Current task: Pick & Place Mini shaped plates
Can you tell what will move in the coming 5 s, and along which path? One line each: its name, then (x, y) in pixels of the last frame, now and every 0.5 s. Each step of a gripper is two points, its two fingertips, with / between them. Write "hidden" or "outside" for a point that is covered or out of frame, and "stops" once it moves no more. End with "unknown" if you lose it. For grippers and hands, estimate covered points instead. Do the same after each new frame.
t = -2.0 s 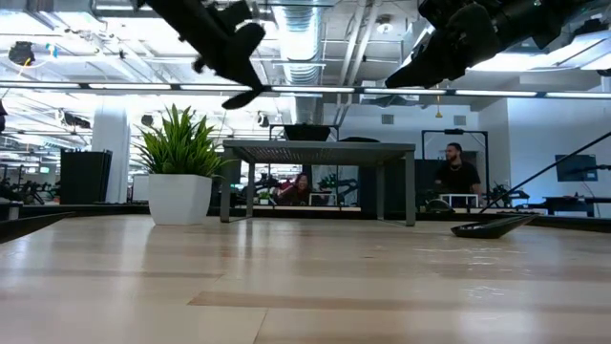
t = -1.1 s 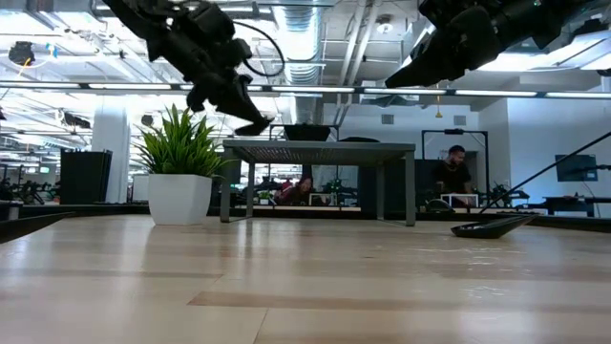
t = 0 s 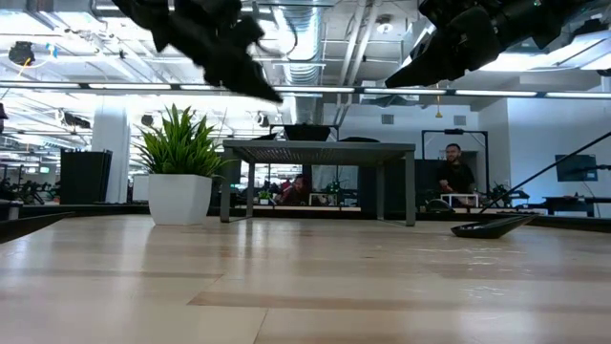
black teardrop mini plate: (17, 227) (17, 227) (17, 227) (17, 227) (18, 253) (24, 230) (113, 125) (230, 33) (260, 91) (261, 131) (262, 133)
robot's left gripper: (281, 100)/(280, 100) outside (71, 160)/(51, 129) outside outside outside outside (235, 9)/(235, 9) (263, 87)/(263, 87) (262, 126)/(262, 126) (262, 129)/(262, 129)
robot's right gripper: (388, 82)/(386, 84) (388, 82)/(386, 84) (387, 81)/(384, 82) (370, 34)/(369, 34) (370, 38)/(369, 37) (372, 45)/(370, 45) (372, 45)/(370, 45) (371, 47)/(369, 48) (359, 87)/(357, 87) (366, 76)/(364, 78) (370, 83)/(368, 86)

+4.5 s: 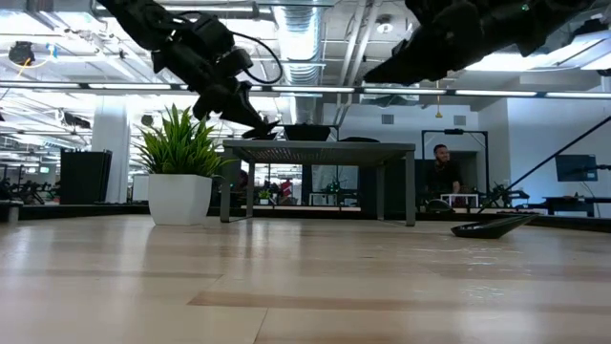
black teardrop mini plate: hidden hidden hidden hidden hidden hidden hidden hidden (226, 81) (239, 96) (255, 117)
robot's left gripper: (262, 126)/(262, 126) (262, 129)/(262, 129) (273, 98)/(271, 101) (219, 46)/(215, 38) outside outside outside outside (113, 98)/(113, 98) (249, 107)/(249, 107) (253, 115)/(252, 115)
robot's right gripper: (366, 76)/(364, 78) (370, 83)/(368, 86) (370, 83)/(368, 85) (369, 81)/(366, 83) (366, 74)/(363, 76) (351, 57)/(351, 57) (350, 25)/(350, 29) (350, 25)/(350, 28) (350, 25)/(350, 28) (347, 42)/(347, 46) (347, 41)/(347, 45)

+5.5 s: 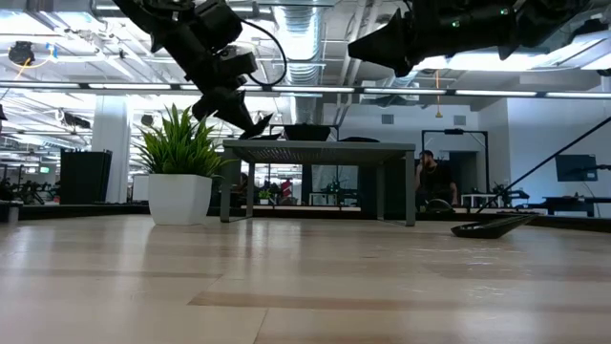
black teardrop mini plate: (491, 227) (491, 227) (491, 227) (491, 227) (491, 227) (491, 227) (487, 224) (370, 226) (348, 227) (317, 227) (294, 227)
robot's left gripper: (253, 129)/(253, 129) (267, 111)/(266, 114) (264, 25)/(259, 18) (246, 63)/(240, 60) (254, 74)/(250, 72) (254, 73)/(251, 71) (256, 71)/(252, 68) (265, 72)/(259, 67) (322, 156)/(318, 152) (310, 216)/(309, 215) (304, 158)/(302, 149)
robot's right gripper: (348, 49)/(348, 53) (348, 50)/(348, 53) (350, 60)/(350, 64) (371, 58)/(366, 63) (499, 172)/(480, 176) (525, 231)/(503, 226) (498, 241)/(497, 241) (375, 182)/(375, 182) (396, 220)/(396, 220) (359, 251)/(359, 251) (324, 228)/(324, 228)

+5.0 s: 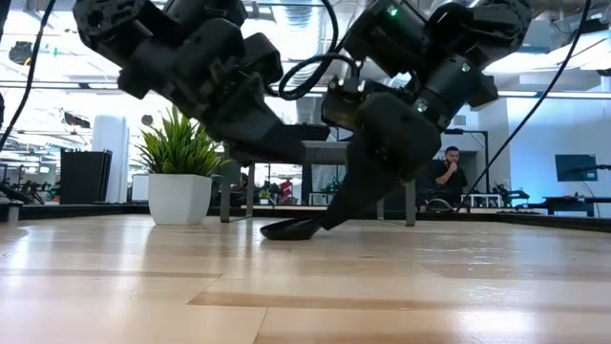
black teardrop mini plate: (294, 227) (295, 227) (295, 227) (295, 227) (291, 219) (250, 90) (239, 82) (245, 116) (250, 129) (256, 132) (259, 136)
robot's left gripper: (304, 158)/(302, 149) (289, 191)/(288, 184) (303, 222)/(304, 218) (304, 232)/(306, 228) (296, 231)/(297, 231) (240, 83)/(240, 83) (231, 74)/(231, 74) (240, 125)/(240, 125) (242, 128)/(242, 128) (253, 123)/(252, 123) (254, 123)/(253, 124)
robot's right gripper: (324, 228)/(324, 228) (304, 196)/(304, 196) (346, 83)/(346, 83) (354, 84)/(354, 84) (353, 84)/(353, 84) (353, 85)/(353, 85) (352, 87)/(352, 87) stops

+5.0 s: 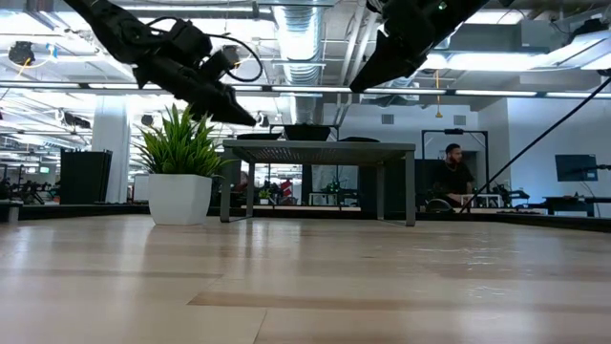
black teardrop mini plate: hidden hidden hidden hidden hidden hidden hidden hidden (349, 195) (347, 210) (346, 225)
robot's left gripper: (255, 122)/(254, 123) (276, 75)/(272, 74) (244, 18)/(230, 8) (207, 1)/outside outside outside outside (198, 5)/outside (294, 131)/(286, 129) (301, 152)/(295, 151) (302, 152)/(294, 149)
robot's right gripper: (352, 90)/(352, 90) (351, 92)/(352, 92) (373, 137)/(373, 139) outside outside outside outside (411, 206)/(411, 206) (332, 189)/(332, 189) (347, 210)/(347, 210) (340, 206)/(340, 203)

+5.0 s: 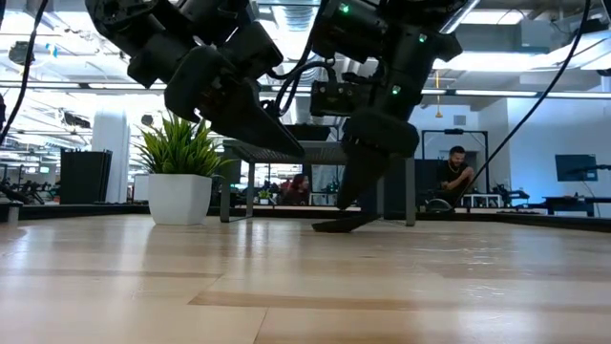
black teardrop mini plate: (346, 225) (346, 225) (346, 225) (346, 225) (346, 225) (338, 190) (311, 123) (285, 130) (263, 136) stops
robot's left gripper: (302, 152)/(294, 149) (307, 107)/(299, 101) (348, 138)/(346, 135) (356, 197)/(358, 197) (347, 218)/(349, 219) (343, 195)/(343, 195) (271, 71)/(271, 71) (249, 113)/(249, 113) (258, 132)/(258, 132) (263, 125)/(264, 126) (295, 68)/(292, 66)
robot's right gripper: (338, 207)/(338, 205) (391, 110)/(391, 110) (427, 102)/(424, 106) (433, 92)/(429, 96) (433, 92)/(429, 96) (433, 91)/(429, 96) (433, 91)/(429, 96) (433, 91)/(429, 96) (433, 92)/(429, 97) (433, 93)/(429, 97) (421, 60)/(419, 65)

